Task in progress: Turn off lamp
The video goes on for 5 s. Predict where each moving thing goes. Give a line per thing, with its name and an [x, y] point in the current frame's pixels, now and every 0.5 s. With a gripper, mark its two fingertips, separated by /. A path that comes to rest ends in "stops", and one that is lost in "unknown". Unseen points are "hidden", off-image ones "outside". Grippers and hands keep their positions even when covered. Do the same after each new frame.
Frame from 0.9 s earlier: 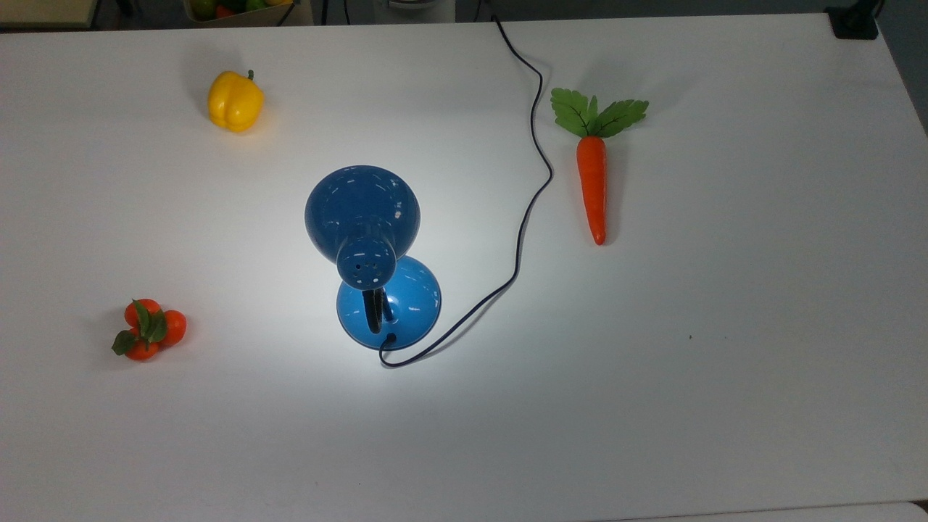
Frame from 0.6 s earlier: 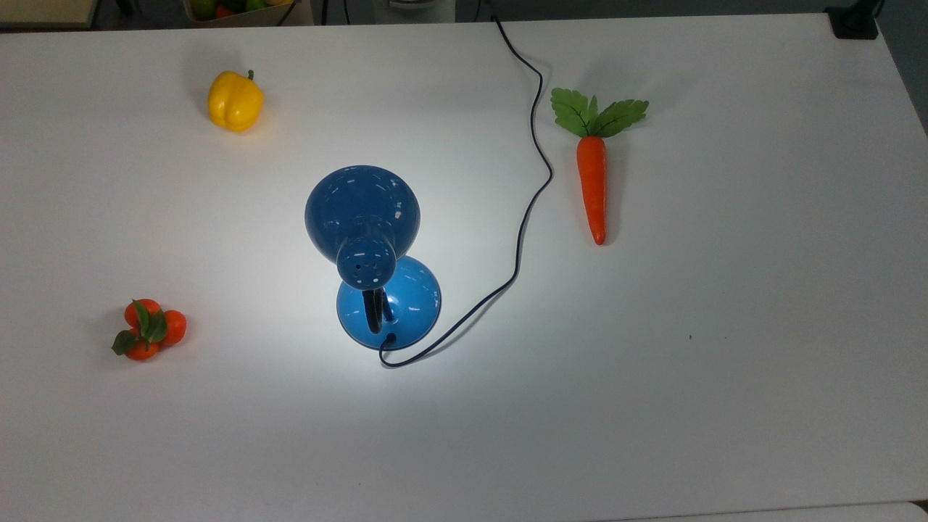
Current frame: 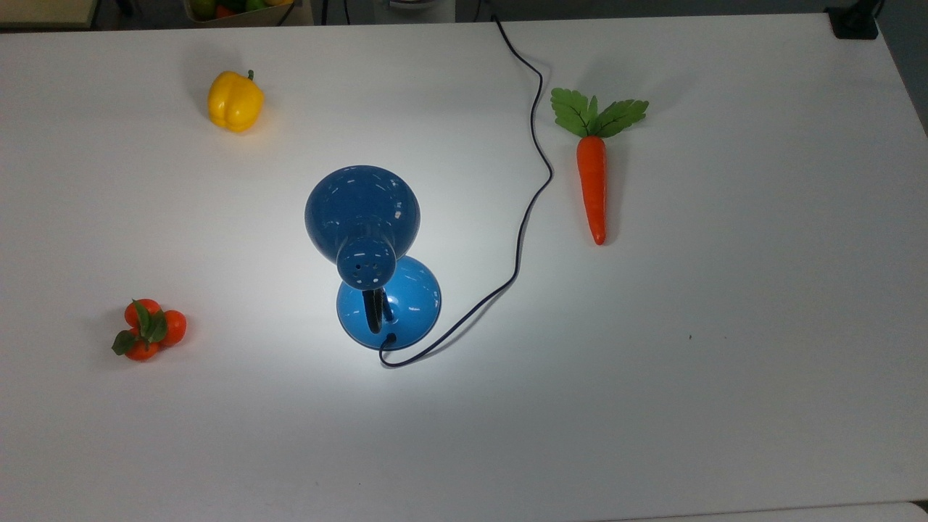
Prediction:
black two-finger robot gripper: outside outside [342, 33]/[348, 33] [344, 98]/[351, 98] [350, 159]/[357, 159] [364, 217]/[371, 217] [379, 248]/[386, 248] [383, 261]/[390, 261] [383, 264]/[390, 264] [384, 265]/[391, 265] [386, 256]/[393, 256]

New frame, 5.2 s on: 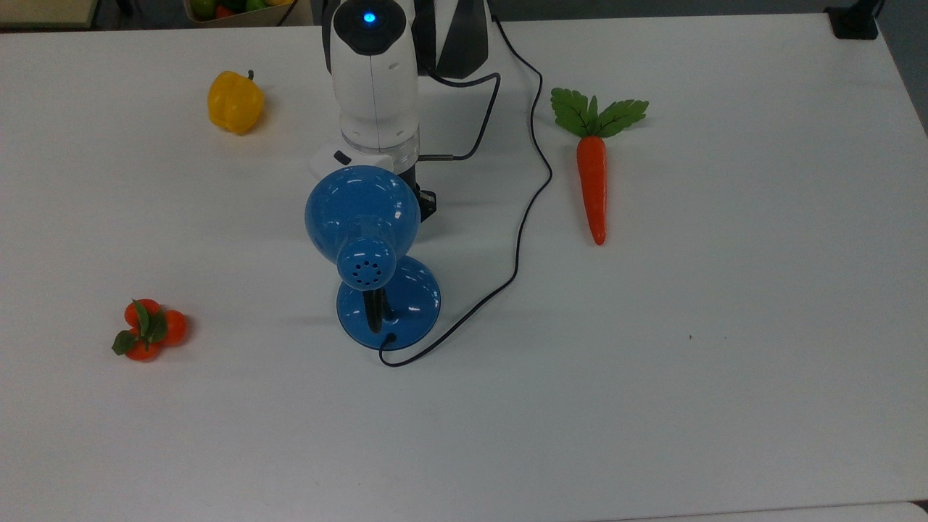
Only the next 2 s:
black two-finger robot gripper: [387, 252]/[394, 252] [374, 150]/[381, 150] [357, 58]/[364, 58] [327, 30]/[363, 32] [297, 22]/[373, 26]

